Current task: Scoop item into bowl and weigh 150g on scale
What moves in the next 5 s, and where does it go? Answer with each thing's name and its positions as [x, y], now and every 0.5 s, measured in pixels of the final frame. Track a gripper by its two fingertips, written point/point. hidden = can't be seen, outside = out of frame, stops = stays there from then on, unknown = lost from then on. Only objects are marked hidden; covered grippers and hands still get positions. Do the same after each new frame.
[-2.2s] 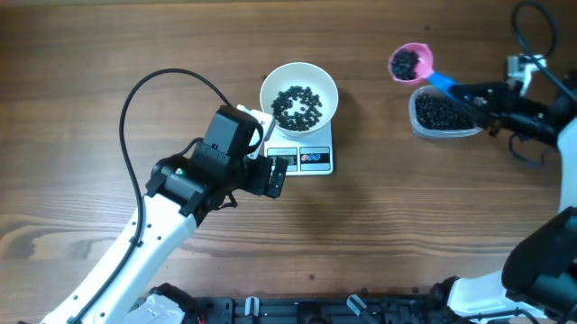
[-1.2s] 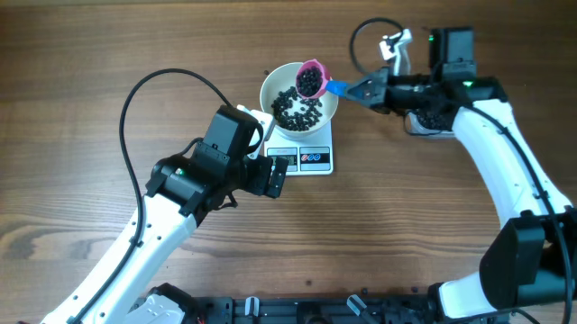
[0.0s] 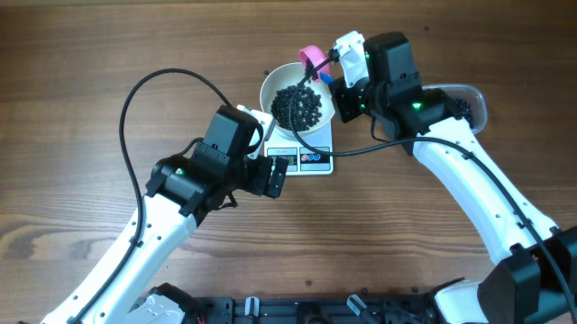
pink scoop with blue handle: [316, 65] [310, 62] [305, 60] [334, 61] [385, 69] [436, 76] [464, 84] [457, 94] [453, 101] [439, 107] [435, 111]
robot's right gripper: [334, 84]/[336, 83] [330, 85]/[332, 84] [322, 82]/[324, 81] [365, 65]/[367, 64] [428, 63]/[430, 63] [460, 89]/[462, 90] [471, 98]/[473, 98] [465, 108]/[467, 108] [462, 117]/[464, 117] [445, 119]/[447, 118] [442, 125]/[444, 125]

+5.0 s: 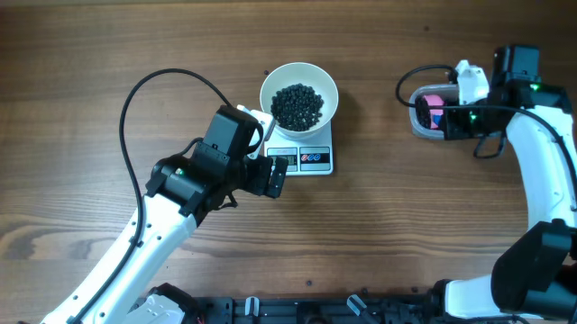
pink scoop with blue handle: [435, 111] [438, 111] [439, 110] [454, 105] [466, 97] [427, 85] [378, 76] [351, 76] [324, 76] [318, 72] [316, 67]
robot's right gripper: [442, 125]/[444, 125] [454, 121]/[456, 122] [456, 120]/[458, 121] [473, 120]/[475, 121] [490, 112]/[490, 113] [482, 98]/[482, 99] [408, 92]/[408, 93] [355, 85]/[356, 85] [342, 90]/[344, 90] [343, 87]/[345, 86] [333, 89]/[335, 88]

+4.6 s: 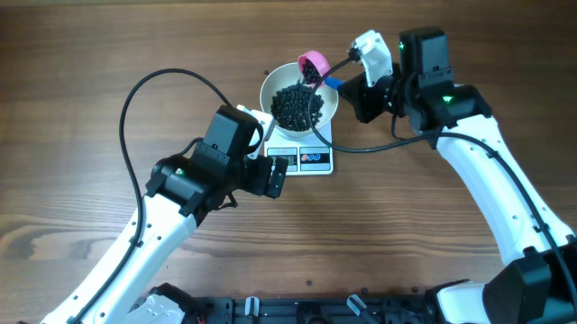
pink scoop with blue handle: [318, 71] [315, 66] [312, 60] [316, 55] [441, 71] [470, 95] [465, 113] [456, 114] [447, 115] stops
robot's right gripper: [341, 88]/[343, 87] [334, 88]/[335, 86] [336, 78]/[337, 76] [333, 77]/[335, 76] [478, 79]/[480, 79] [476, 116]/[479, 116] [474, 123]/[477, 122] [457, 125]/[460, 125] [445, 123]/[447, 123] [452, 125]/[454, 125] [459, 125]/[461, 125]

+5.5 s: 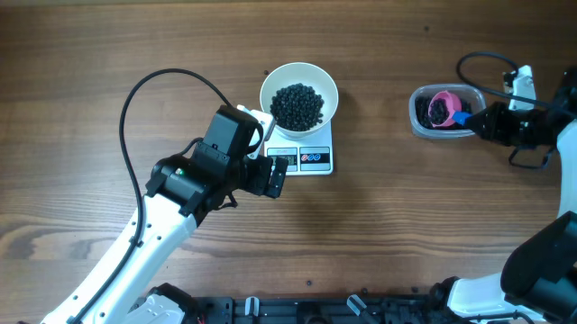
pink scoop with blue handle: [448, 111] [466, 104] [453, 88] [424, 73] [366, 76] [319, 78] [311, 79] [310, 73] [312, 67] [306, 68] [348, 35]
robot's right gripper: [468, 122]/[470, 123] [489, 119]/[490, 120] [491, 104]/[491, 106] [446, 89]/[446, 90] [369, 87]/[370, 88] [346, 91]/[347, 90] [336, 94]/[338, 93] [332, 93]/[334, 92] [338, 83]/[340, 81] [326, 88]/[328, 86] [357, 59]/[359, 58]

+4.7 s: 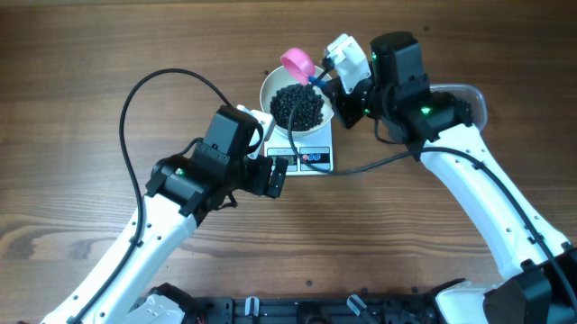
pink scoop with blue handle: [302, 69] [385, 35] [471, 84] [467, 102] [457, 112] [441, 112] stops
robot's right gripper: [326, 86]/[328, 85] [421, 47]/[423, 47] [483, 101]/[486, 101] [478, 114]/[481, 114] [463, 121]/[465, 121] [446, 124]/[448, 124] [452, 127]/[454, 127] [448, 127]/[450, 128] [454, 129]/[456, 129] [458, 128]/[460, 129] [460, 126]/[461, 127]

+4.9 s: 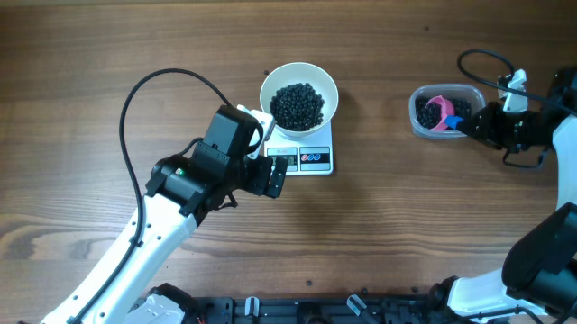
pink scoop with blue handle: [443, 114] [452, 111] [437, 101] [406, 86] [375, 71] [328, 73] [319, 72] [315, 73] [308, 79] [310, 77] [313, 75]
robot's right gripper: [459, 127]/[461, 127] [470, 125]/[471, 126] [492, 116]/[492, 117] [485, 98]/[485, 99] [413, 87]/[413, 88] [351, 87]/[352, 87] [343, 85]/[344, 85] [338, 90]/[339, 89] stops

